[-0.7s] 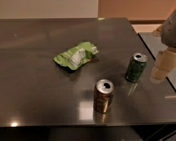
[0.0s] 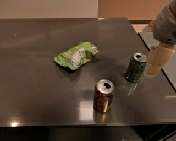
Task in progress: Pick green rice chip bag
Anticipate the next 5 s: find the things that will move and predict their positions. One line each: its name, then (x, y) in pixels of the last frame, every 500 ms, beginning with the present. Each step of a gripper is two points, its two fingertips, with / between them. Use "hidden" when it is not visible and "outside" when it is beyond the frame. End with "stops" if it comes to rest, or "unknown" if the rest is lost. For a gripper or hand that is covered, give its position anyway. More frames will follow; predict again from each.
green rice chip bag: (77, 56) (77, 56) (77, 56) (77, 56) (77, 56) (77, 56) (77, 56) (77, 56) (76, 56) (76, 55) (76, 50)
robot gripper: (149, 76)/(144, 30) (133, 71)/(127, 27) (118, 67)/(111, 26) (108, 65)/(100, 28) (100, 64)/(91, 30) (93, 63)/(84, 32) (87, 63)/(78, 34) (84, 62)/(75, 39) (82, 60)/(75, 44) (80, 56)/(77, 48) (82, 51)/(78, 44)

